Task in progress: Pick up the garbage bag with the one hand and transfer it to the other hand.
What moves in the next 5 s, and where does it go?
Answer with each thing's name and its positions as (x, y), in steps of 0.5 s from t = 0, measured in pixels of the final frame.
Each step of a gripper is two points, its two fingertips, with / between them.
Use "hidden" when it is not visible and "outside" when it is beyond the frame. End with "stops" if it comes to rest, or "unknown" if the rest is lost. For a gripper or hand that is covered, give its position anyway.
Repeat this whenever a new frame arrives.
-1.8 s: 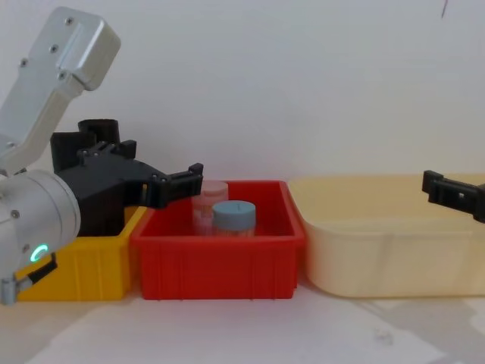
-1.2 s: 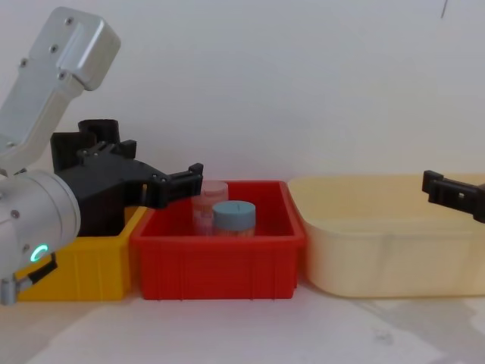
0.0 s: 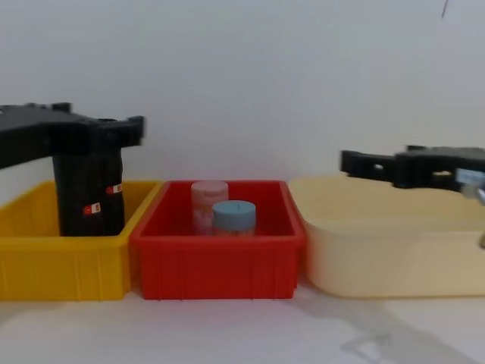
robot's left gripper: (83, 111)/(153, 129) outside/(36, 127) outside/(12, 144) outside/(38, 154) (39, 143)/(91, 150) (59, 142)/(108, 150) (76, 148)/(123, 155) (84, 150)/(130, 157) stops
robot's right gripper: (343, 165)/(404, 156) (261, 149)/(323, 142) (228, 151)/(288, 142) (215, 158)/(274, 150) (209, 163)/(266, 155) (203, 169)/(260, 161) (201, 176)/(258, 168) (201, 185)/(257, 176) (194, 198)/(250, 187) (190, 202)/(245, 189) (195, 217)/(248, 201)

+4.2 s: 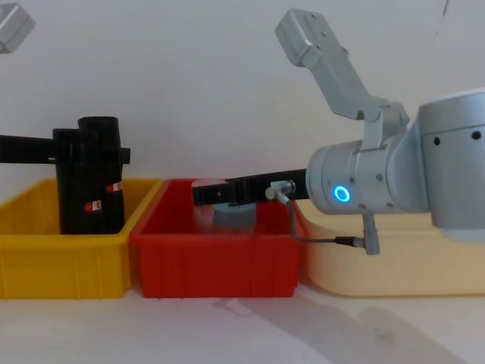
black garbage bag roll: (80, 198) (80, 198) (80, 198) (80, 198) (80, 198) (83, 198) (86, 198) (86, 198) (89, 185) (98, 152) (145, 107)
toothpick jar with blue lid: (234, 237) (234, 237) (234, 237) (234, 237) (234, 237) (234, 237) (234, 237) (234, 237) (234, 227) (232, 201) (286, 158)
robot's left gripper: (87, 150)/(132, 157) (87, 151)/(133, 158) (87, 150)/(133, 157) (87, 150)/(133, 157) (87, 150)/(133, 157) (91, 151)/(130, 157) (98, 152)/(122, 156) (99, 152)/(122, 156) (99, 151)/(122, 154) (111, 105)/(134, 111) (148, 36)/(171, 41)
robot's right gripper: (191, 200)/(247, 188) (191, 208)/(245, 194) (196, 218)/(249, 203) (198, 223)/(248, 209) (205, 222)/(240, 212) (205, 222)/(240, 212) (205, 222)/(240, 213) (205, 223)/(240, 213) (205, 223)/(240, 213) (203, 182)/(238, 178) (233, 99)/(267, 104)

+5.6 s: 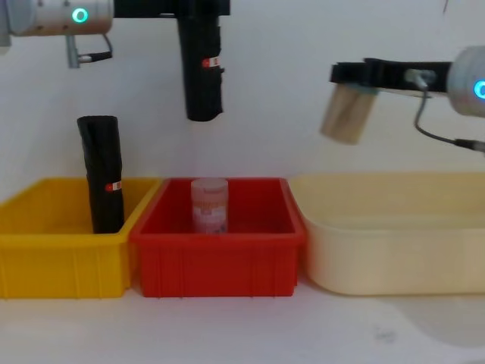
black garbage bag roll: (201, 52) (239, 48) (251, 45) stops
toothpick jar with blue lid: (352, 105) (397, 139) (390, 214) (380, 221) stops
robot's left gripper: (210, 5)/(230, 7) outside outside stops
robot's right gripper: (326, 74)/(360, 80) (382, 103)/(417, 104) (391, 118)/(445, 117) (383, 120)/(438, 117) (334, 75)/(390, 70) (282, 20)/(344, 13) (249, 42)/(310, 31) (235, 48)/(294, 38) (226, 49)/(283, 39) (217, 53)/(274, 42) (214, 51)/(270, 40)

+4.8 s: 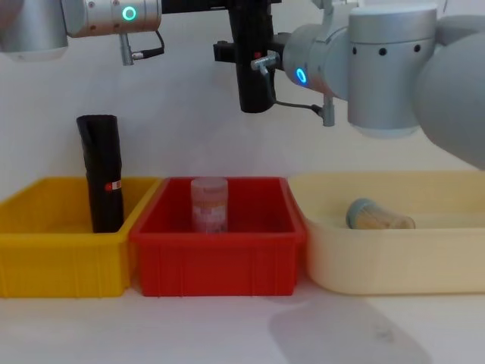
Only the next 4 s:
black garbage bag roll: (252, 44) (252, 44) (251, 44) (250, 44) (266, 42) (282, 39) (327, 79) (379, 129) (421, 169)
robot's right gripper: (215, 51)/(272, 41) (213, 52)/(266, 41) (222, 50)/(254, 43) (222, 50)/(253, 44) (221, 51)/(252, 45) (244, 44)/(275, 38) (306, 48)/(337, 41) (354, 57)/(385, 48) (364, 58)/(413, 41)

